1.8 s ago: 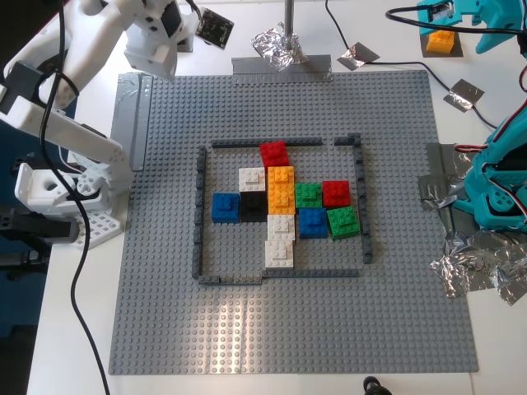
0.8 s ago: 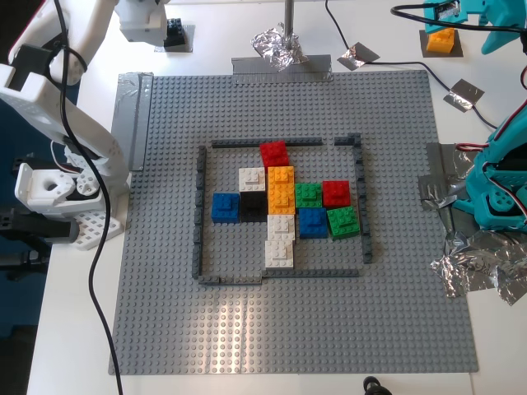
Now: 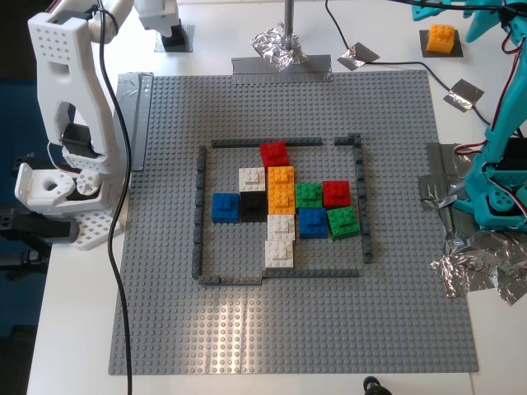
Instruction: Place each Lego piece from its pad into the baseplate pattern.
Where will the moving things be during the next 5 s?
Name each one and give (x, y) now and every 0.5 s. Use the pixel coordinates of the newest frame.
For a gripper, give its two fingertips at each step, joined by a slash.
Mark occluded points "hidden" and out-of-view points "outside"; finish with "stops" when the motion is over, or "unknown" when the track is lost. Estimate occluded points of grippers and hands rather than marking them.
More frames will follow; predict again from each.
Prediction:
black Lego brick: (173, 33) (173, 30) (174, 28) (170, 33) (177, 38) hidden hidden (223, 170) (226, 175) (228, 180) (228, 180)
left gripper: (168, 35)/(175, 18) (169, 31)/(175, 19) (170, 26)/(175, 19) (167, 32)/(172, 24) (174, 40)/(179, 31) (183, 89)/(188, 80) (193, 148)/(196, 139) (221, 172)/(222, 163) (224, 178)/(225, 169) (226, 184)/(227, 174) (226, 178)/(228, 163)
right gripper: (469, 41)/(464, 16) (457, 41)/(453, 17) (445, 41)/(442, 18) (442, 45)/(439, 22) (439, 43)/(437, 24) (440, 42)/(438, 23) (441, 41)/(439, 21) (445, 44)/(443, 24) stops

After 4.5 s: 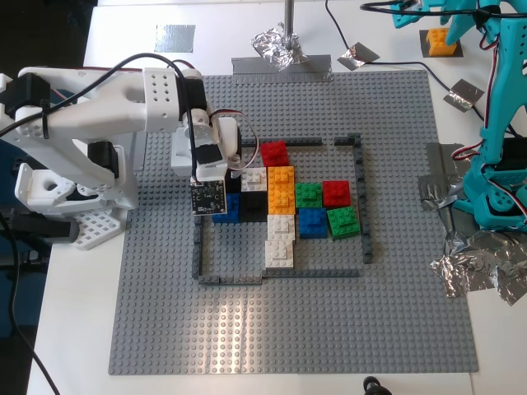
orange Lego brick: (441, 42) (442, 43) (443, 44) (442, 43) (437, 38) (430, 37) (422, 38) hidden hidden hidden (349, 234)
left gripper: (226, 184)/(227, 174) (226, 178)/(228, 163) (213, 139)/(217, 123) (177, 77)/(183, 65) (147, 58)/(152, 49) (137, 44)/(141, 36) (129, 33)/(133, 25) stops
right gripper: (447, 44)/(442, 24) (446, 44)/(442, 26) (445, 45)/(442, 29) (444, 43)/(441, 29) (440, 37)/(436, 26) (434, 37)/(429, 26) (424, 45)/(418, 34) (406, 71)/(401, 62) (387, 110)/(383, 100) (373, 160)/(369, 150) (358, 210)/(356, 199)

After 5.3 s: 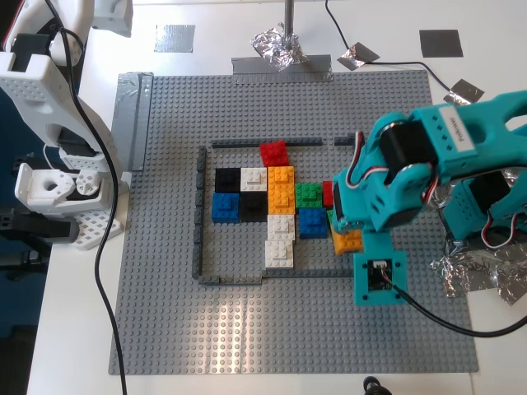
orange Lego brick: (348, 238) (349, 253) stops
left gripper: (129, 36)/(133, 28) (128, 39)/(132, 31) (128, 40)/(132, 32) (128, 41)/(132, 33) (128, 42)/(132, 34) (129, 43)/(132, 35) (130, 45)/(134, 36) (132, 46)/(135, 38) (130, 43)/(133, 35) (128, 47)/(132, 39) (127, 47)/(131, 39)
right gripper: (351, 235)/(349, 223) (351, 253)/(350, 242) (349, 249)/(348, 238) (350, 252)/(349, 238) (350, 254)/(349, 238) (351, 248)/(347, 231) (350, 207)/(337, 194) (349, 167)/(326, 156) (399, 91)/(380, 72) (443, 65)/(436, 48) (472, 59)/(466, 41)

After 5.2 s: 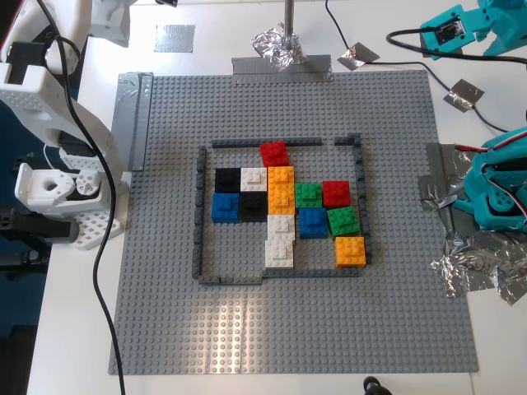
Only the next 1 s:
right gripper: (484, 56)/(478, 39) (487, 46)/(482, 27) (496, 45)/(492, 24)

